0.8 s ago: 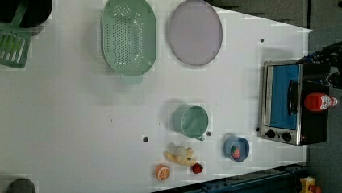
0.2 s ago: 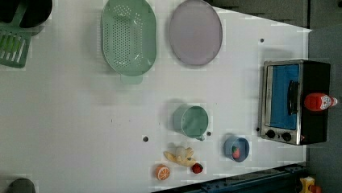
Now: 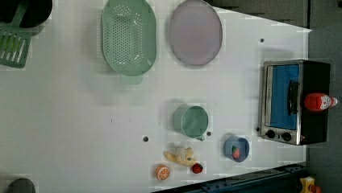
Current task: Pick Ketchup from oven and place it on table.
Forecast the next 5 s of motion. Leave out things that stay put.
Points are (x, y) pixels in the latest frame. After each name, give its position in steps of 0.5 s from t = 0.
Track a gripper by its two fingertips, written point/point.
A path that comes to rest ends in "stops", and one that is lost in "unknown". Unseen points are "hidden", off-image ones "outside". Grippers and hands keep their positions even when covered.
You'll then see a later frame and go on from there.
red ketchup bottle: (320, 102) (320, 102) (320, 102) (319, 102) (320, 103) (330, 88) (321, 76) (271, 87) (238, 93) (225, 96) (223, 98)
black robot gripper: outside outside (330, 83)/(329, 108) (328, 88)/(327, 110) (324, 95)/(325, 112) outside outside (262, 78)/(279, 95) (231, 84)/(245, 98) (229, 77)/(241, 93) (246, 65)/(257, 86)

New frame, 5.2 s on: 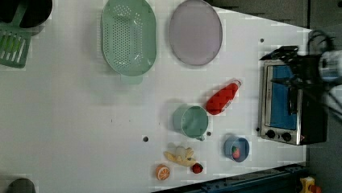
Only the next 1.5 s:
black robot gripper: (259, 60)/(270, 81) (301, 64)/(314, 88) (308, 65)/(321, 90) (301, 63)/(314, 89)

